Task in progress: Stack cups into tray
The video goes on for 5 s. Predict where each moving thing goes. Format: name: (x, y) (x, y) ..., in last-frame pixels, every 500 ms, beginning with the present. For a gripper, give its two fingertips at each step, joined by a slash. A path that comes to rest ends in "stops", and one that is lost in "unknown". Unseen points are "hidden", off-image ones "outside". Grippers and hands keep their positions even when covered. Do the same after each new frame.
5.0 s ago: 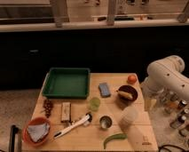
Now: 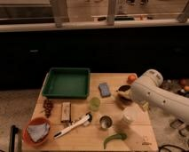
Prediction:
robot's right gripper: (143, 111)/(124, 98) (144, 110)/(124, 98) (144, 108)/(123, 98) (139, 109)/(119, 100) (129, 115)/(108, 106) (123, 121)/(102, 112) (119, 125)/(99, 116) (117, 126)/(97, 117) (116, 128)/(95, 120) (112, 129)/(97, 124) (106, 125)/(104, 124)

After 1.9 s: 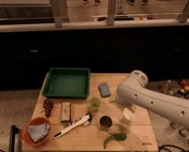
small metal cup: (106, 123) (106, 123) (106, 123) (106, 123) (106, 123) (106, 123) (106, 122) (107, 122) (108, 122) (109, 122) (110, 121)
robot's right gripper: (131, 113)/(110, 104) (123, 120)/(103, 111) (120, 124)/(100, 115) (118, 126)/(97, 117) (116, 128)/(95, 119) (113, 129)/(96, 123) (107, 126)/(103, 125) (108, 121)/(107, 121) (110, 118)/(107, 118) (117, 123)/(103, 117) (122, 125)/(102, 116)

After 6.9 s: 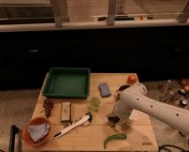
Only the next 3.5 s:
small metal cup: (113, 120) (114, 122) (113, 121) (111, 119) (110, 117) (106, 111) (103, 106) (99, 101)
robot's right gripper: (119, 125)/(109, 121) (113, 123)/(112, 123) (111, 123)/(110, 122) (109, 121)/(107, 121) (108, 118)/(107, 118) (106, 112)/(105, 112) (102, 106)/(101, 106) (97, 103)/(96, 102)

